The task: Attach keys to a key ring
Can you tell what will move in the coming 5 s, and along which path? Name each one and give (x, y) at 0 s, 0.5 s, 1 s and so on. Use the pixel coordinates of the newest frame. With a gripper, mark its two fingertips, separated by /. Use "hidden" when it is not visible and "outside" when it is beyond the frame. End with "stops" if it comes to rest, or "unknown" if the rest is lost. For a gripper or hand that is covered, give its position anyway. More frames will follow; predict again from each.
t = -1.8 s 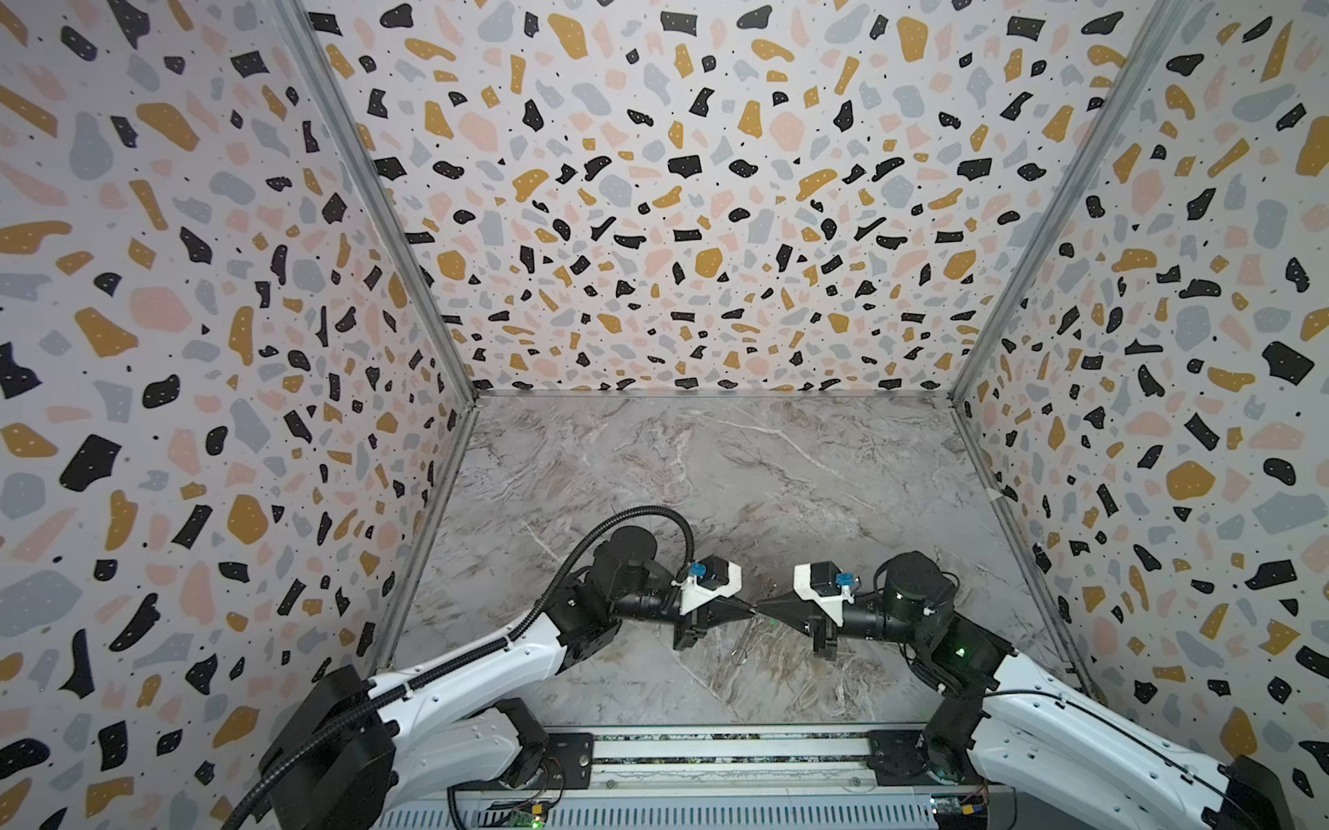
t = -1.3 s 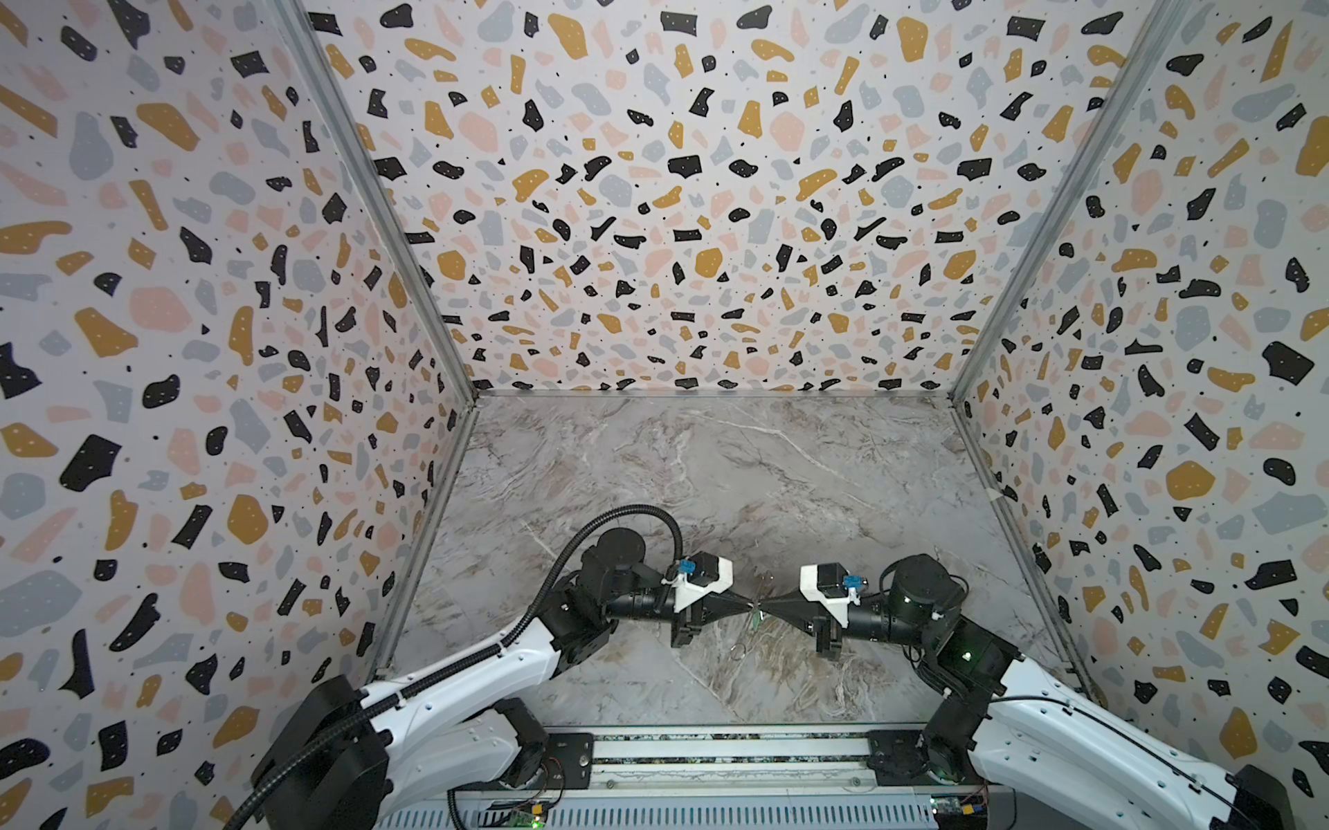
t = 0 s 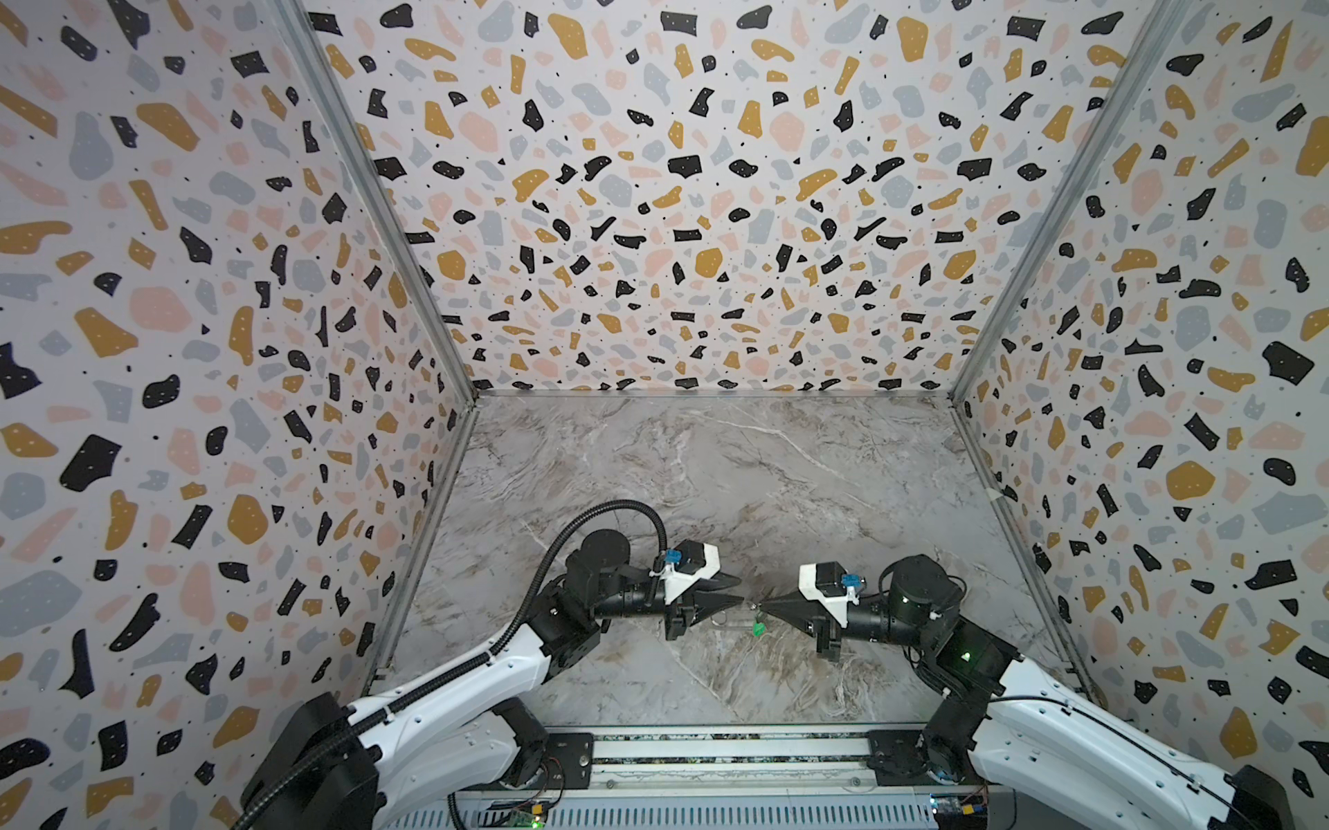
left gripper: (741, 579)/(743, 600) (745, 591)/(748, 610) (750, 598)/(750, 614) (752, 606)/(752, 612) (753, 606)/(753, 612) (754, 606)/(754, 612) (750, 600)/(750, 606) (745, 593)/(745, 600) (739, 577)/(739, 583) stops

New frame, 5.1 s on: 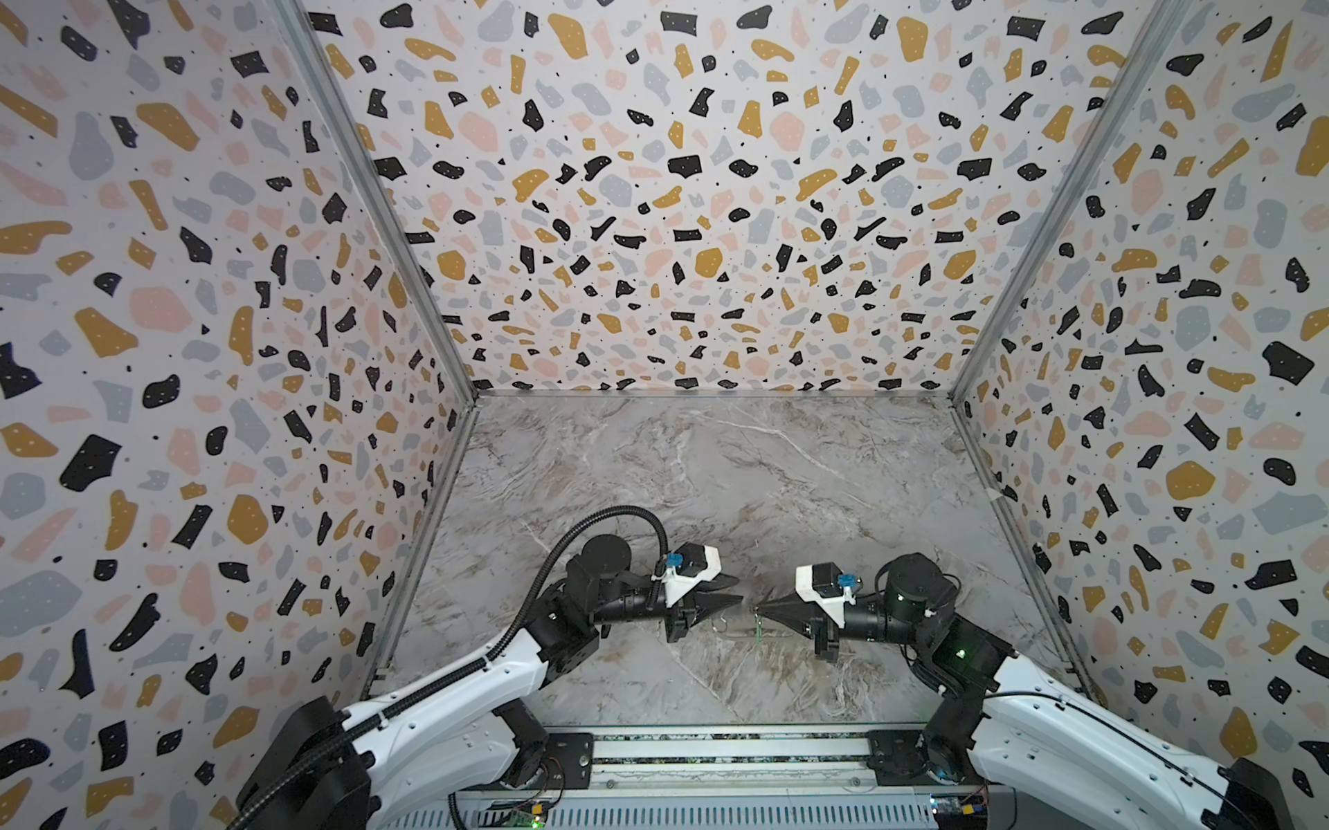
left gripper: (741, 579)/(743, 598) (739, 585)/(743, 604) (745, 589)/(748, 610) (750, 594)/(752, 616) (754, 600)/(756, 622) (757, 604)/(758, 619) (758, 608)/(758, 614) (756, 606)/(756, 612) (756, 599)/(756, 605) (756, 595)/(756, 601) (743, 586)/(746, 600)

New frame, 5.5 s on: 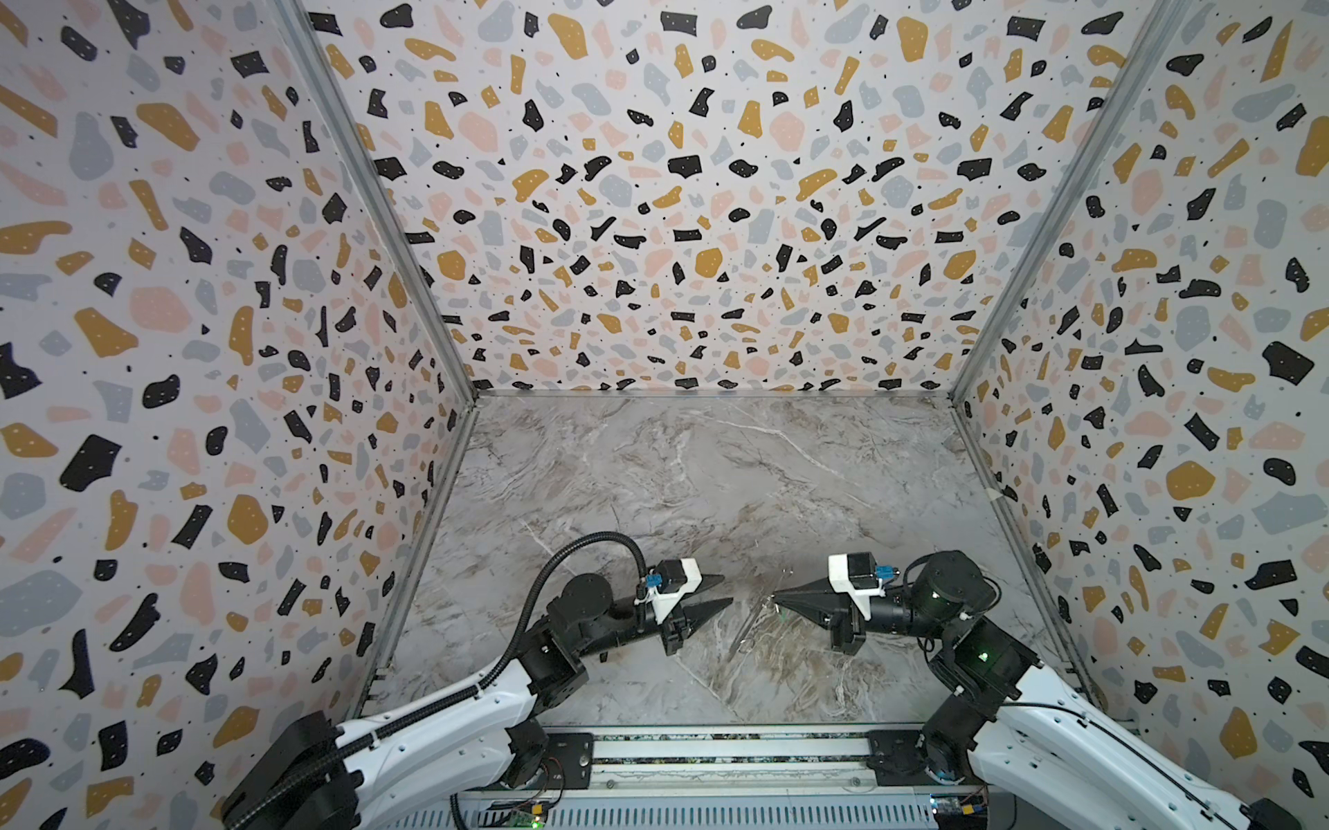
flat metal key ring holder: (760, 612) (761, 576) (761, 545) (740, 526) (736, 509) (738, 503) (739, 502) (747, 503) (745, 506) (746, 526) (749, 532)
key with green tag: (773, 606) hidden hidden hidden hidden hidden hidden hidden (752, 508) hidden hidden
left gripper: (725, 577)/(733, 600) (718, 572)/(729, 596) (713, 562)/(728, 588) (714, 560)/(737, 578) (722, 540)/(745, 560) (723, 528)/(746, 547) (721, 521)/(743, 537) (728, 524)/(733, 530) (722, 532)/(726, 536) stops
right gripper: (773, 593)/(773, 600) (773, 552)/(771, 558) (769, 518)/(767, 525) (753, 499)/(750, 505) (748, 485)/(745, 491) (750, 481)/(748, 487) (754, 479)/(752, 486) (759, 486)/(755, 492) (772, 489)/(769, 495) (780, 500)/(778, 506) (784, 518)/(782, 525)

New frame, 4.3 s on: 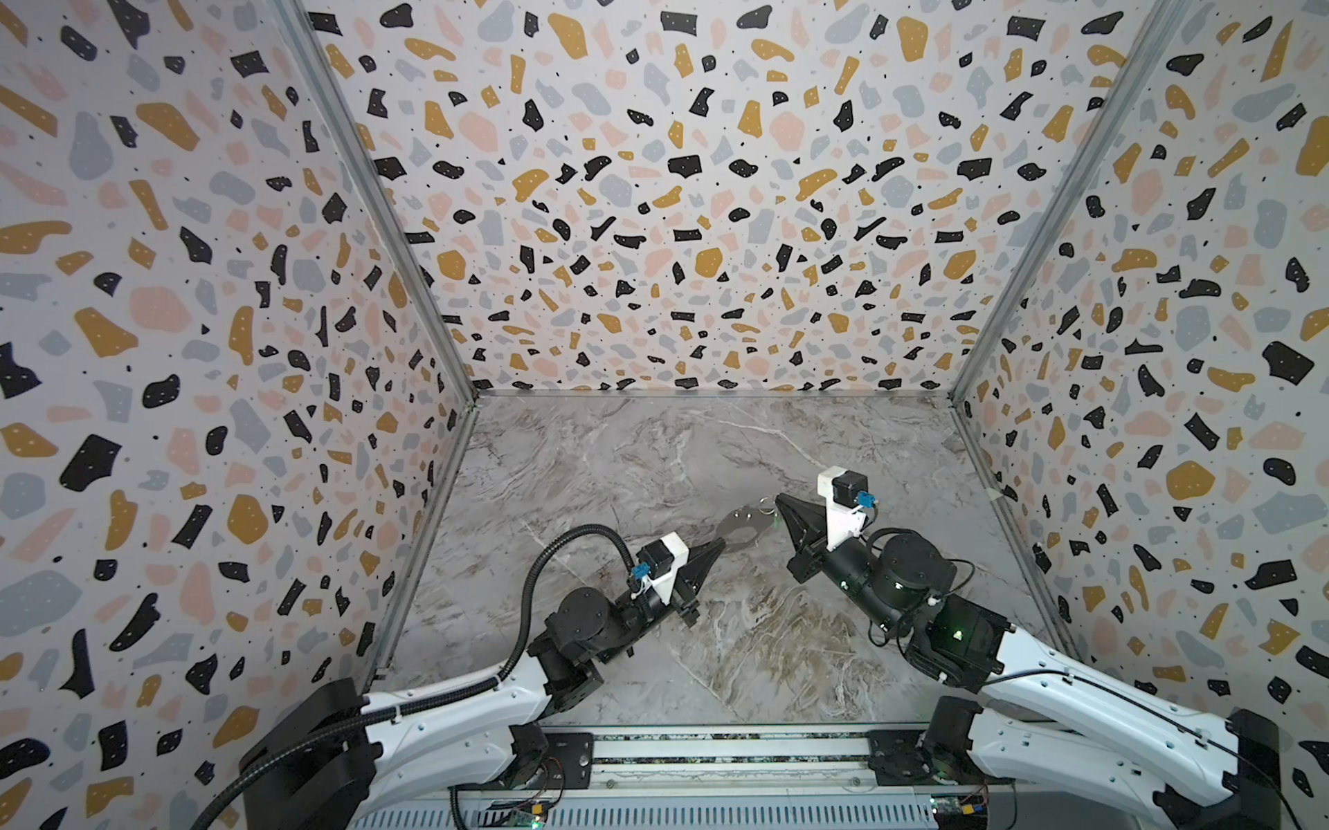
flat metal key ring holder: (745, 525) (747, 529) (755, 540) (760, 548) (762, 544) (767, 546) (773, 548) (768, 543) (749, 520) (752, 519) (784, 541)
left gripper: (721, 539)/(725, 544) (726, 536)/(730, 540) (743, 539)/(747, 545) (748, 543)/(752, 549) (752, 535)/(756, 541) (757, 531)/(761, 537) (769, 525)/(773, 531) (767, 517)/(769, 524) (759, 492)/(758, 500) (768, 488)/(765, 496) (789, 509)/(785, 520)
right gripper: (779, 494)/(777, 500) (782, 512)/(780, 518) (788, 531)/(786, 537) (785, 552)/(783, 558) (781, 556)/(779, 562) (782, 558)/(780, 564) (798, 553)/(796, 562) (804, 550)/(803, 560) (804, 540)/(804, 551) (818, 532)/(818, 543) (825, 536)/(825, 546)

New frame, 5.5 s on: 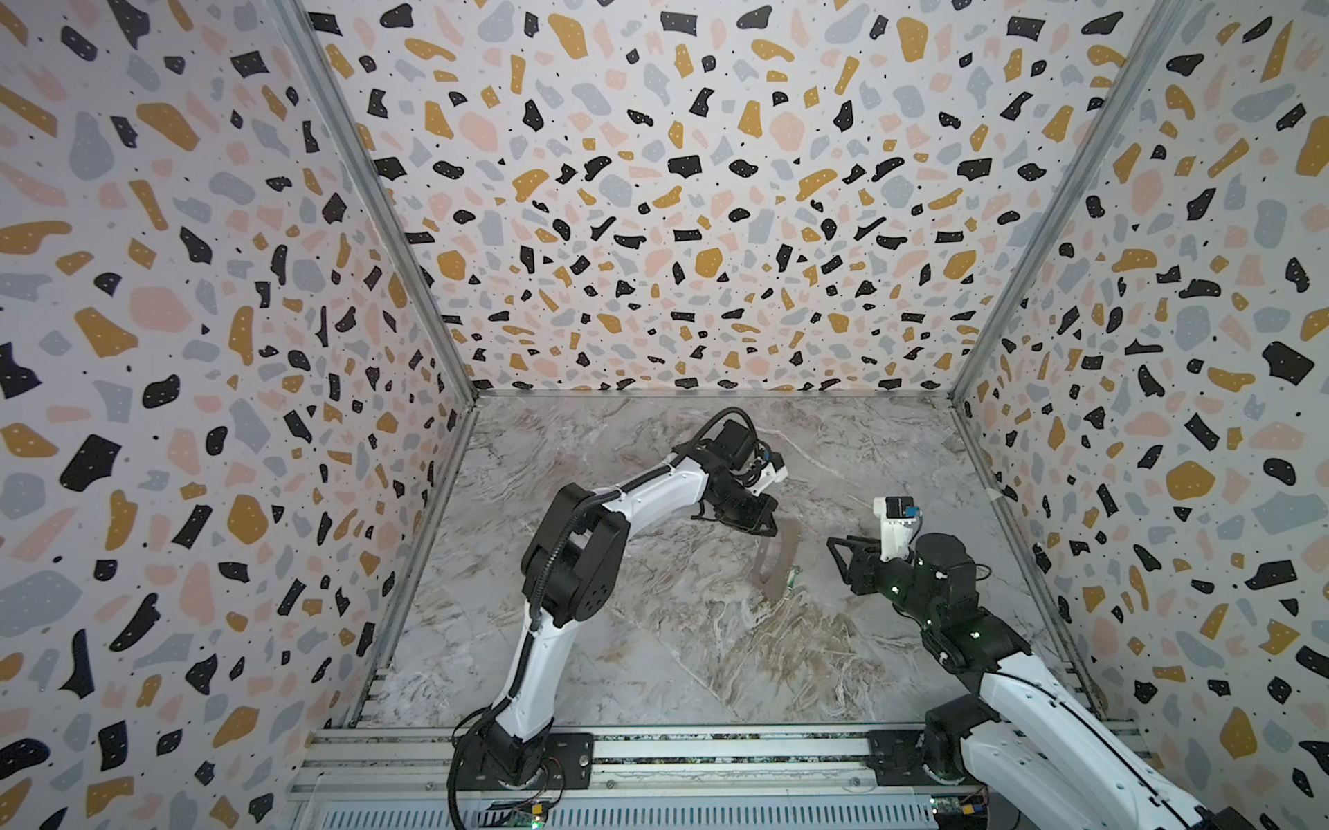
flat metal key ring holder: (779, 560) (723, 556) (696, 564) stops
key with green tag: (791, 577) (760, 577) (723, 579) stops
left gripper: (777, 523)/(775, 533) (727, 521)/(723, 529) (698, 525)/(694, 535) (675, 519)/(673, 529) (669, 483)/(660, 506) (662, 463)/(654, 500) (608, 486)/(617, 527) (557, 510)/(573, 550) stops
right gripper: (828, 537)/(828, 548) (828, 542)/(828, 550) (831, 539)/(831, 550) (831, 539)/(833, 552) (833, 544)/(837, 560) (828, 546)/(843, 587) (849, 527)/(858, 571) (878, 513)/(872, 556) (887, 527)/(875, 572) stops

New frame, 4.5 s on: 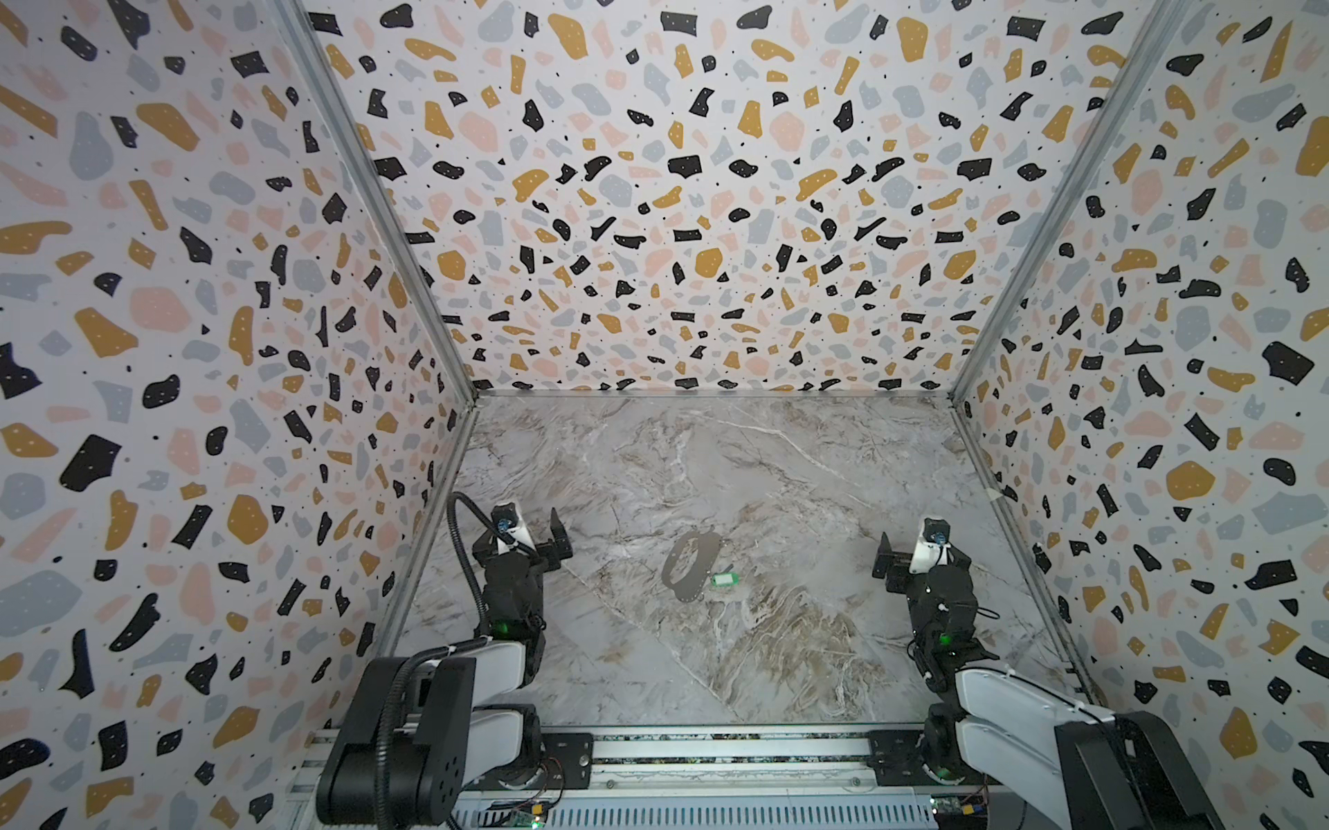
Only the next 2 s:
right gripper: (885, 531)/(872, 577) (883, 521)/(872, 567) (876, 513)/(869, 559) (870, 504)/(864, 548) (866, 506)/(862, 550)

